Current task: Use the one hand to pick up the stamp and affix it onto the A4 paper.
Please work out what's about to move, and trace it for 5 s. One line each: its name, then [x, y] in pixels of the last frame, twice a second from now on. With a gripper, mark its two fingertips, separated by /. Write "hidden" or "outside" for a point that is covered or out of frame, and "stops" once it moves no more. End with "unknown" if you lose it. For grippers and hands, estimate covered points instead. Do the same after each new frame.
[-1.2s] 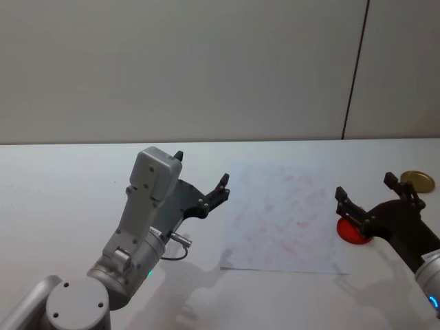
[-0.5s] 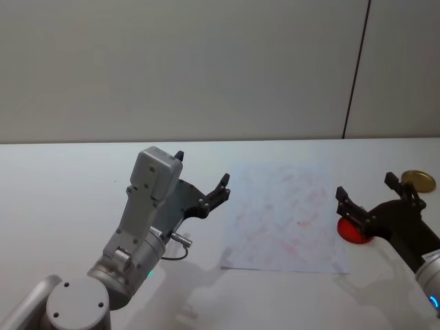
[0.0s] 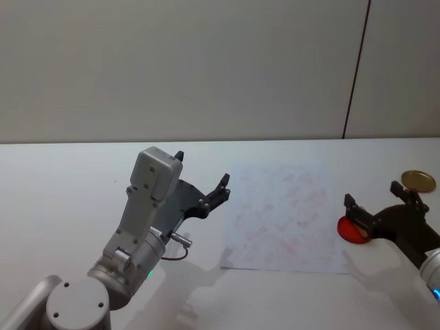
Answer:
wooden stamp: [363, 221] [363, 221] [363, 221] [362, 221] [360, 221] [357, 213] [334, 209] [297, 211] [272, 218] [263, 229] [263, 233]
right gripper: [348, 197]/[394, 184] [353, 208]/[397, 197] [354, 217]/[394, 207] [352, 223]/[386, 213] [354, 223]/[372, 217] [354, 215]/[367, 211] [331, 212]/[344, 206] [295, 214]/[308, 208] [270, 221]/[282, 214] [261, 233]/[273, 225] [261, 237]/[272, 229]

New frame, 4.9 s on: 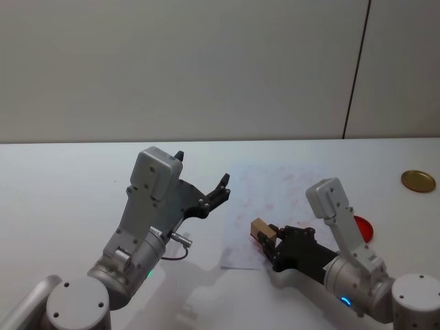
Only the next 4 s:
wooden stamp: [263, 232] [264, 237] [263, 238] [269, 235] [298, 204] [328, 186] [352, 194] [362, 208] [366, 216]
right gripper: [261, 236]/[272, 228] [262, 241]/[273, 232] [261, 241]/[272, 234] [267, 238]/[278, 230] [296, 207]/[309, 201] [327, 190]/[339, 184] [350, 197]/[363, 192] [360, 211]/[373, 205] [358, 219]/[378, 210]

